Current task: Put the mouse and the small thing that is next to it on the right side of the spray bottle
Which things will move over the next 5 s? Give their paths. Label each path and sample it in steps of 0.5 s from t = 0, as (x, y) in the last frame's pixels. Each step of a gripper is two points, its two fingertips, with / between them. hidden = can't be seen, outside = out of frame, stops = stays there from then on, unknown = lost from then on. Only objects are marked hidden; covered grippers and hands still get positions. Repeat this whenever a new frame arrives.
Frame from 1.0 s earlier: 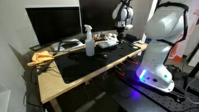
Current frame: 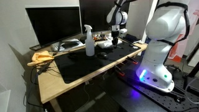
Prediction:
small dark stick-shaped item: (115, 47) (112, 50) (109, 53) stops
gripper: (116, 48)/(115, 48) (113, 52)/(112, 52) (111, 53)/(111, 54) (111, 55)/(111, 55) (112, 54)/(111, 55) (113, 54)/(110, 55) (114, 52)/(110, 55) (115, 50)/(110, 53) (114, 46)/(110, 49) (114, 44)/(110, 47) (115, 40)/(111, 42)

